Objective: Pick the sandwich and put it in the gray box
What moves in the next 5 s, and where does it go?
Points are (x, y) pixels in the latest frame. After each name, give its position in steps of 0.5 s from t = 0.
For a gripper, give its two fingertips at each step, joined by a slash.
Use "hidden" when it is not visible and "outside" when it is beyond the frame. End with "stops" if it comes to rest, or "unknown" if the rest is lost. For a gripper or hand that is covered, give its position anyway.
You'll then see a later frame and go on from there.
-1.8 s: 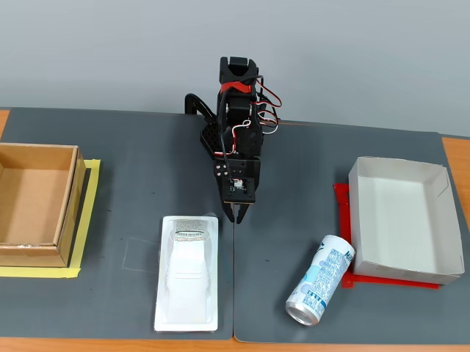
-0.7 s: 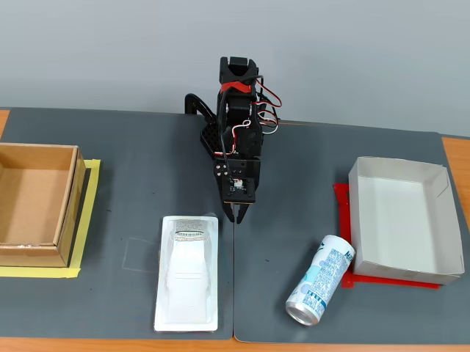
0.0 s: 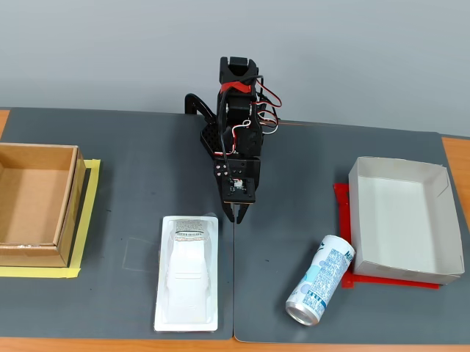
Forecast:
gripper: (236, 224)/(235, 224) (236, 224)/(235, 224) (235, 223)/(235, 223) (262, 218)/(262, 218) (272, 204)/(272, 204) (254, 192)/(253, 192) (209, 180)/(209, 180) (193, 181)/(192, 181) (187, 202)/(146, 201) (203, 225)/(145, 231) (205, 239)/(145, 242)

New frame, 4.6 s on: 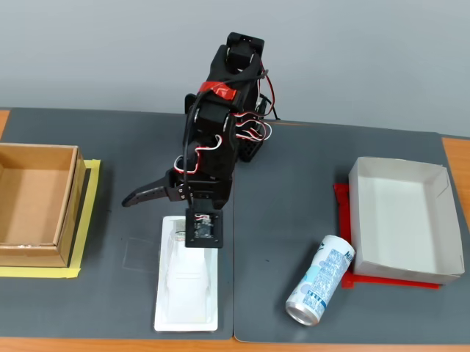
sandwich in white plastic package: (187, 274) (187, 274) (187, 274) (187, 274) (187, 274) (188, 273) (189, 273) (191, 274) (192, 275) (193, 275) (204, 270)
gripper: (201, 226)/(143, 230) (211, 241)/(152, 246) (222, 249)/(165, 259) (210, 247)/(152, 254) (212, 253)/(156, 262) (212, 255)/(159, 265) (210, 257)/(175, 264) (212, 258)/(196, 261) (212, 257)/(203, 259) (212, 257)/(204, 258) (223, 252)/(215, 254)

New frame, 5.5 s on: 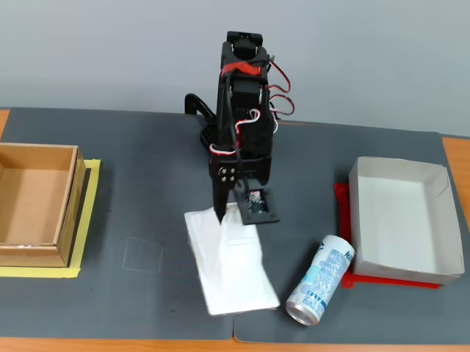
sandwich in white plastic package: (231, 259) (338, 213) (396, 178) (429, 175) (433, 185) (424, 196) (412, 209) (404, 217) stops
gripper: (241, 224)/(234, 226) (332, 183)/(328, 186) (383, 141)/(381, 145) (425, 141)/(422, 147) (427, 150)/(423, 155) (427, 150)/(421, 159) (425, 152)/(412, 168) (422, 157)/(408, 174) (370, 178)/(368, 180) (297, 193)/(297, 194) (249, 210)/(248, 210)

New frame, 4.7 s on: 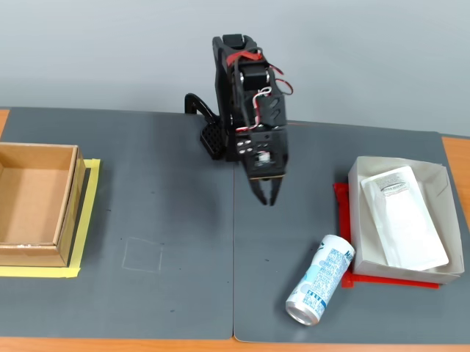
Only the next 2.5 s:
gripper: (273, 203)/(273, 203) (247, 214)/(247, 214) (244, 221)/(244, 221) stops

